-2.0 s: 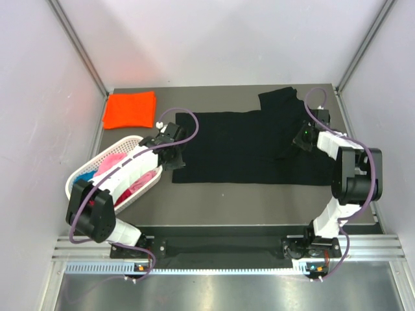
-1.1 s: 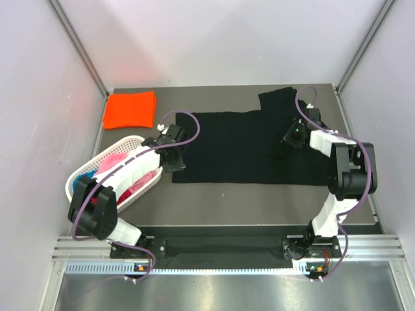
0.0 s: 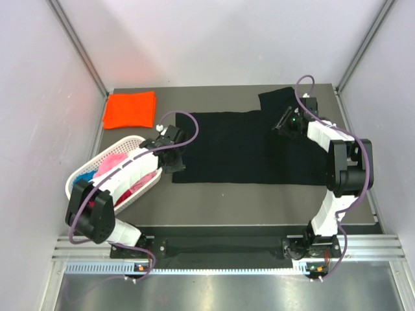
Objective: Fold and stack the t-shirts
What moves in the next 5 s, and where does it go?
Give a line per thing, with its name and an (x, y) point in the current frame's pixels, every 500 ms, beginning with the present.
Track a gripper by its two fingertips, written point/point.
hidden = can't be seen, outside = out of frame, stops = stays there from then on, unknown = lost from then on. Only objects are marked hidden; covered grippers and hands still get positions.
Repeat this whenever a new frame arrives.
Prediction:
robot's left gripper: (175, 171)/(180, 170) (181, 163)/(186, 162) (179, 168)/(183, 167) (175, 176)/(181, 176) (174, 174)/(179, 173) (176, 171)/(183, 170) (178, 175)/(185, 174) (175, 177)/(181, 177) (178, 177)/(178, 177) (177, 180)/(177, 180) (172, 183)/(181, 182)
robot's right gripper: (273, 129)/(278, 132) (273, 143)/(277, 145) (308, 141)/(313, 146) (338, 170)/(341, 175) (343, 175)/(347, 180) (348, 183)/(348, 183) (353, 184)/(353, 184) (353, 183)/(353, 183) (353, 183)/(353, 183) (353, 183)/(353, 183) (349, 175)/(350, 177)

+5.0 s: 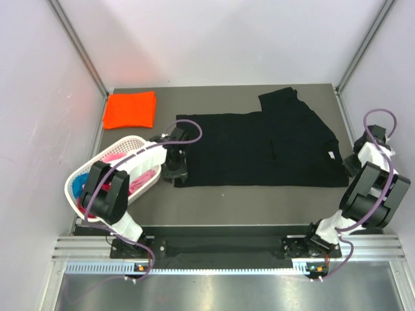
robot's left gripper: (172, 182)/(183, 180) (177, 127)/(189, 125) (167, 110)/(177, 107) (172, 118)/(181, 115) (172, 116)/(181, 113) (177, 115)/(180, 113) (182, 115)/(182, 115) (181, 116)/(181, 116) (179, 114)/(179, 114) (173, 116)/(179, 114) (179, 115)/(179, 115)
robot's right gripper: (348, 173)/(350, 175) (337, 124)/(346, 132) (304, 94)/(312, 101) (294, 83)/(302, 90) (289, 82)/(297, 89) (288, 86)/(296, 93) (293, 88)/(293, 88) (300, 90)/(300, 90) (305, 87)/(305, 87) stops

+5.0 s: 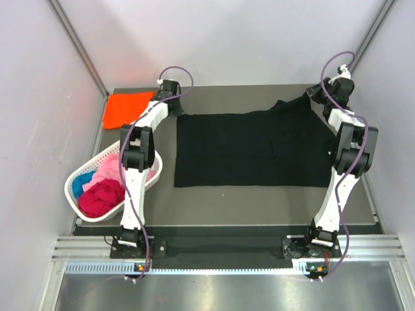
black t-shirt: (262, 146) (262, 146) (262, 147) (261, 148) (261, 151) (261, 155) (261, 159) stops
robot's left gripper: (179, 115)/(179, 115) (178, 119)/(178, 119) (178, 118)/(178, 118) (178, 118)/(178, 118) (177, 120)/(177, 120) (173, 126)/(173, 126) (172, 142)/(172, 142) (176, 151)/(176, 151) (171, 153)/(174, 153) (182, 142)/(186, 141) (179, 145)/(183, 144)
robot's right gripper: (307, 89)/(307, 89) (313, 94)/(313, 94) (315, 95)/(315, 95) (314, 99)/(314, 99) (322, 104)/(322, 104) (320, 119)/(320, 119) (323, 140)/(323, 140) (321, 151)/(322, 151) (319, 159)/(322, 163) (306, 144)/(311, 148) (266, 133)/(271, 134)

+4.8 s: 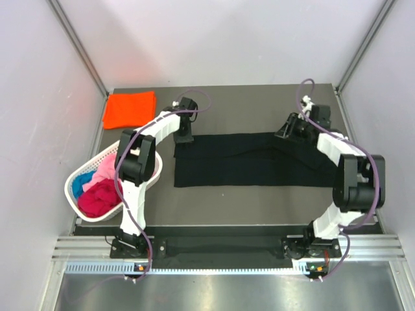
robot's left gripper: (182, 146)/(185, 145) (179, 145)/(182, 144) (179, 145)/(182, 144) (178, 145)/(182, 144) (182, 140)/(187, 139) (208, 143)/(213, 142) (203, 153)/(208, 152) (202, 153)/(206, 152) (200, 154)/(205, 154) (198, 153)/(202, 152) (189, 147)/(193, 147)
robot's right gripper: (276, 134)/(281, 136) (259, 139)/(263, 139) (263, 150)/(267, 150) (264, 154)/(267, 154) (271, 139)/(279, 140) (296, 143)/(301, 145) (291, 156)/(296, 157) (294, 152)/(298, 152) (286, 155)/(290, 156) (288, 136)/(290, 137) (285, 137)/(288, 138)

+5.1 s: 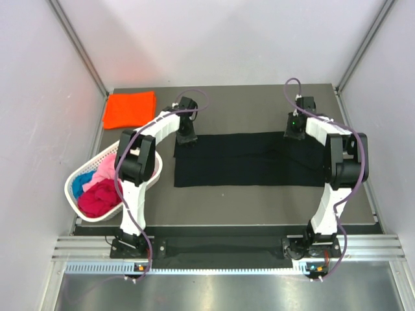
robot's left gripper: (188, 146)/(192, 145) (183, 142)/(188, 141) (182, 142)/(186, 141) (181, 141)/(185, 140) (181, 141)/(185, 140) (179, 133)/(187, 130) (193, 159)/(201, 158) (187, 161)/(194, 159) (188, 154)/(194, 152) (186, 145)/(192, 143) (183, 144)/(190, 143)
robot's right gripper: (285, 137)/(288, 137) (308, 126)/(315, 128) (327, 129)/(333, 133) (328, 136)/(329, 136) (329, 133)/(329, 133) (333, 119)/(340, 125) (327, 137)/(334, 148) (325, 168)/(330, 179) (340, 178)/(343, 186) (347, 170)/(347, 170) (339, 141)/(339, 141)

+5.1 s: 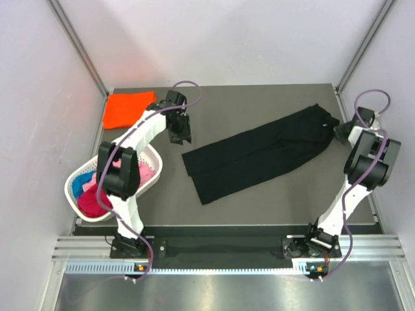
black t-shirt: (261, 153) (261, 149) (263, 148) (264, 148) (264, 148) (264, 148) (264, 149) (268, 152) (273, 156) stops
robot's left gripper: (183, 144)/(191, 142) (179, 142)/(188, 141) (181, 141)/(190, 140) (186, 155)/(196, 154) (174, 153)/(184, 150) (175, 154)/(184, 152) (176, 155)/(186, 152) (185, 164)/(195, 161) (192, 185)/(202, 185) (197, 192)/(205, 191) (201, 192)/(201, 192)
robot's right gripper: (335, 134)/(335, 134) (330, 119)/(331, 121) (335, 113)/(343, 125) (267, 151)/(276, 162) (228, 189)/(236, 196) (219, 200)/(226, 207) (218, 207)/(218, 208) (231, 213)/(231, 213) (248, 227)/(248, 227) (252, 228)/(252, 228) (249, 228)/(251, 229)

